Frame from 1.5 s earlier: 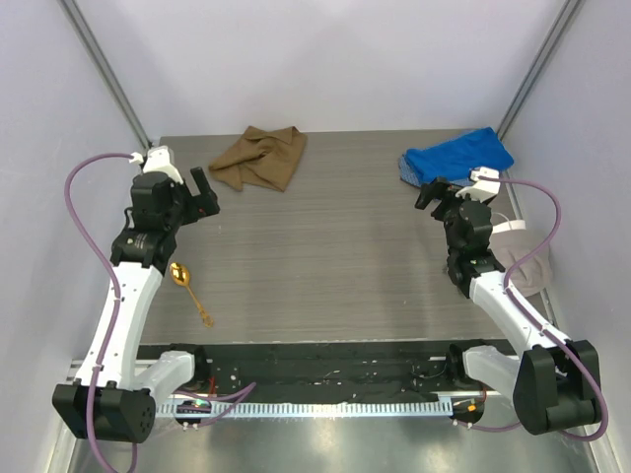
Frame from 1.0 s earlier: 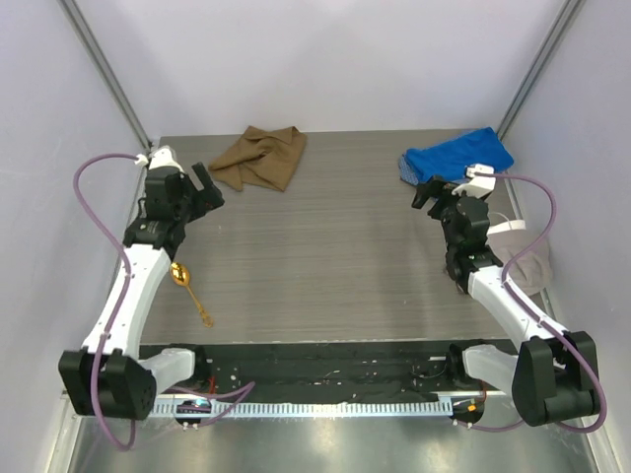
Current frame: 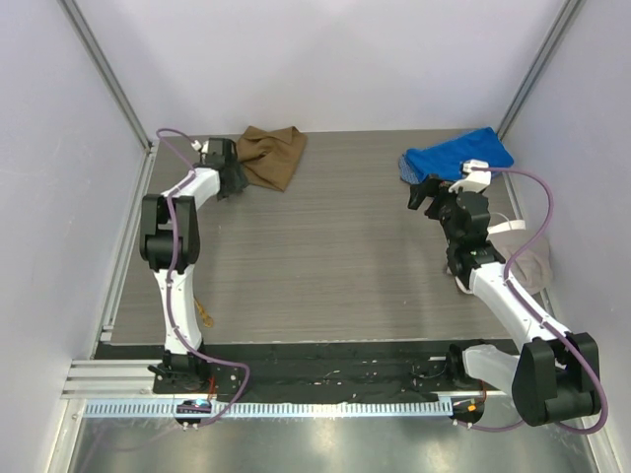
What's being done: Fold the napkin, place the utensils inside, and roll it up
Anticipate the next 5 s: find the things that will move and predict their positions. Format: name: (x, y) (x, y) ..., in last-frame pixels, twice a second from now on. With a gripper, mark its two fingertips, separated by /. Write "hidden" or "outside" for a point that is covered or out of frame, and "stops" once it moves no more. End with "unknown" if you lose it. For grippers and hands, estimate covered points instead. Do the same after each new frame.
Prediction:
brown cloth napkin: (262, 158) (280, 184) (299, 210) (310, 228) stops
robot's left gripper: (228, 194)/(244, 185) (239, 186)/(239, 186) (309, 237)/(309, 236) (334, 237)/(359, 236) (275, 218)/(300, 216) (271, 208)/(292, 207) (274, 210)/(290, 208) (276, 206)/(289, 204) (280, 203)/(286, 202) (275, 204)/(285, 203) (274, 204)/(282, 202)
robot's right gripper: (413, 186)/(445, 192) (410, 183)/(441, 188) (376, 189)/(405, 191) (386, 205)/(416, 211) (381, 228)/(405, 235) (372, 245)/(393, 252) (373, 247)/(389, 253) (374, 249)/(387, 254) (372, 249)/(384, 253) stops

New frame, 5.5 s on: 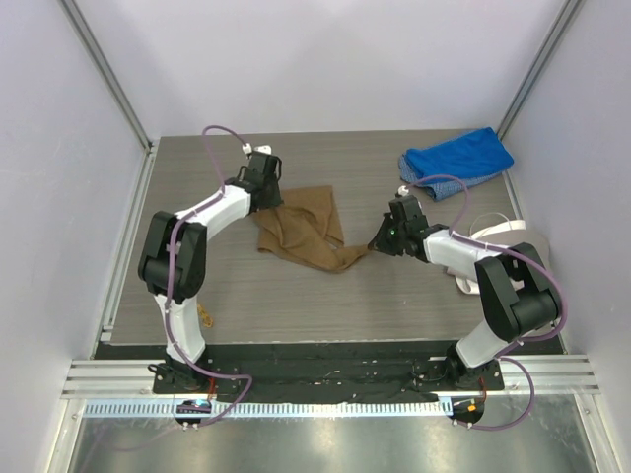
brown cloth napkin: (304, 228) (290, 207) (290, 199) (303, 221) (303, 223) (301, 225) (300, 226) (300, 226) (297, 223) (297, 212) (395, 201)
robot's left gripper: (274, 201)/(274, 201) (240, 143)/(241, 143) (231, 173)/(231, 173) (238, 222)/(242, 221) (236, 231)/(246, 228) (217, 234)/(240, 225) (211, 267)/(227, 259) (220, 271)/(233, 263) (227, 265)/(228, 265) (211, 182)/(212, 182) (140, 135)/(140, 134)
robot's right gripper: (371, 247)/(372, 247) (377, 168)/(378, 168) (389, 176)/(389, 176) (387, 226)/(387, 226) (384, 229)/(384, 229) (383, 228)/(383, 229) (382, 229)/(382, 229) (382, 229)/(382, 229) (382, 229)/(382, 229) (391, 167)/(391, 167) (452, 121)/(452, 121)

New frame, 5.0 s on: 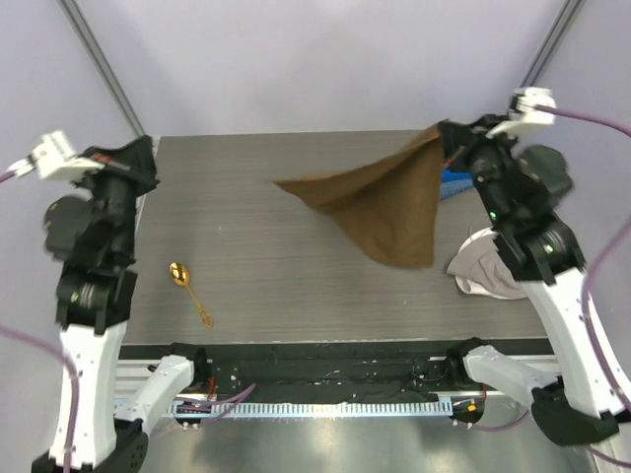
brown cloth napkin: (385, 196) (447, 236) (370, 239) (315, 241) (329, 252) (329, 252) (329, 252) (329, 247) (316, 203) (309, 201) (315, 223)
robot's left gripper: (147, 134)/(147, 134) (200, 168)/(210, 163) (208, 187)/(228, 178) (227, 231)/(249, 219) (249, 269)/(268, 260) (269, 265)/(285, 259) (281, 261)/(283, 261) (274, 237)/(275, 237) (194, 147)/(194, 147) (153, 145)/(154, 145) (193, 132)/(193, 132)
robot's right gripper: (445, 122)/(445, 122) (435, 128)/(436, 128) (312, 156)/(312, 156) (384, 167)/(385, 167) (397, 205)/(398, 205) (394, 207)/(394, 208) (395, 207)/(395, 207) (400, 203)/(400, 203) (454, 135)/(455, 135) (478, 123)/(478, 122) (395, 116)/(395, 116)

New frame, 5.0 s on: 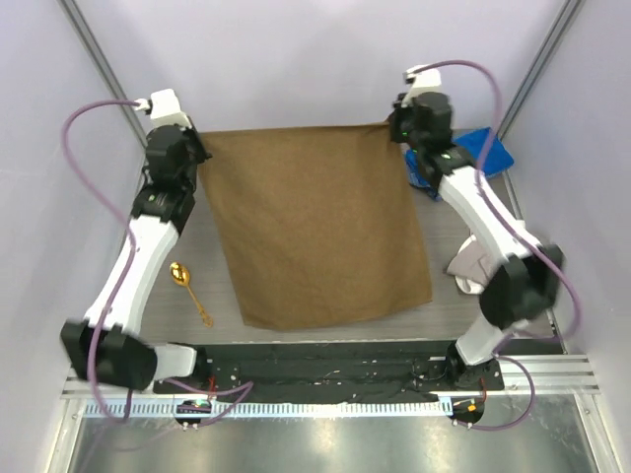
brown cloth napkin: (315, 223) (306, 227) (304, 228) (304, 228) (304, 228) (304, 228) (302, 230) (301, 232) (300, 233) (310, 225) (317, 217)
robot's left gripper: (193, 132)/(193, 132) (180, 131)/(214, 123) (162, 170)/(197, 155) (145, 233)/(177, 214) stops
robot's right gripper: (395, 117)/(395, 117) (364, 129)/(391, 127) (314, 185)/(339, 178) (236, 286)/(250, 271) (232, 311)/(242, 297) (229, 311)/(238, 298) (233, 304)/(235, 300) (230, 309)/(230, 309) (240, 269)/(241, 269) (294, 216)/(294, 216) (317, 183)/(317, 183)

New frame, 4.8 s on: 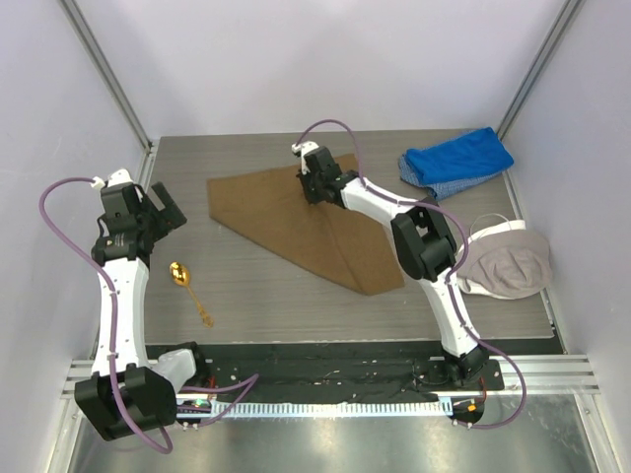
brown cloth napkin: (317, 219) (319, 214) (322, 209) (324, 206) stops
gold spoon: (190, 292) (190, 292) (190, 292) (190, 292) (190, 292) (190, 292) (190, 292) (190, 292) (190, 292) (190, 292) (225, 275)
robot's left gripper: (147, 233)/(180, 214) (148, 234)/(180, 215) (148, 234)/(180, 215) (149, 234)/(181, 215) (150, 234)/(182, 215) (150, 234)/(182, 215) (151, 236)/(183, 217) (162, 280)/(190, 257) (176, 291)/(189, 277) (189, 295)/(194, 290) (210, 280)/(212, 278)
robot's right gripper: (309, 195)/(309, 195) (326, 171)/(326, 171) (334, 161)/(334, 161) (342, 157)/(342, 157) (345, 157)/(345, 157) (346, 154)/(346, 154) (341, 155)/(354, 152) (338, 149)/(358, 146) (332, 172)/(350, 170) (328, 166)/(347, 165) (328, 164)/(347, 163)

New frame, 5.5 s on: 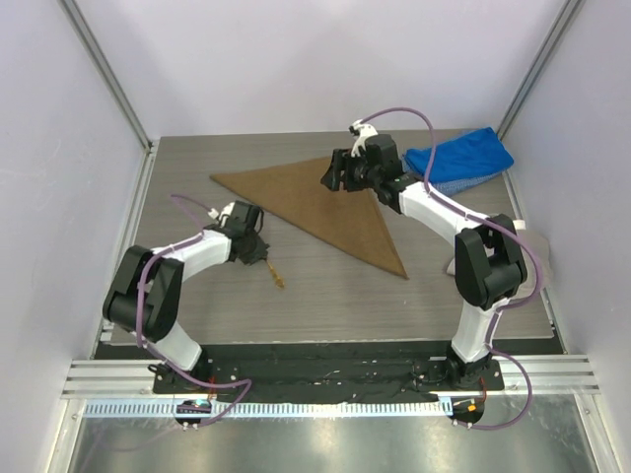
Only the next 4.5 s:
gold spoon: (264, 255) (270, 254) (271, 254) (271, 254) (270, 258) (289, 229) (306, 206) (305, 209) stops
robot's left gripper: (263, 256)/(264, 255) (252, 249)/(277, 236) (180, 236)/(209, 217) (161, 233)/(194, 215) stops
robot's right gripper: (322, 182)/(340, 179) (311, 210)/(331, 205) (274, 239)/(291, 231) (265, 256)/(276, 248) (268, 254)/(269, 253) (283, 243)/(283, 243) (299, 191)/(299, 191) (297, 204)/(297, 204) (299, 210)/(299, 210) (299, 211)/(299, 211)

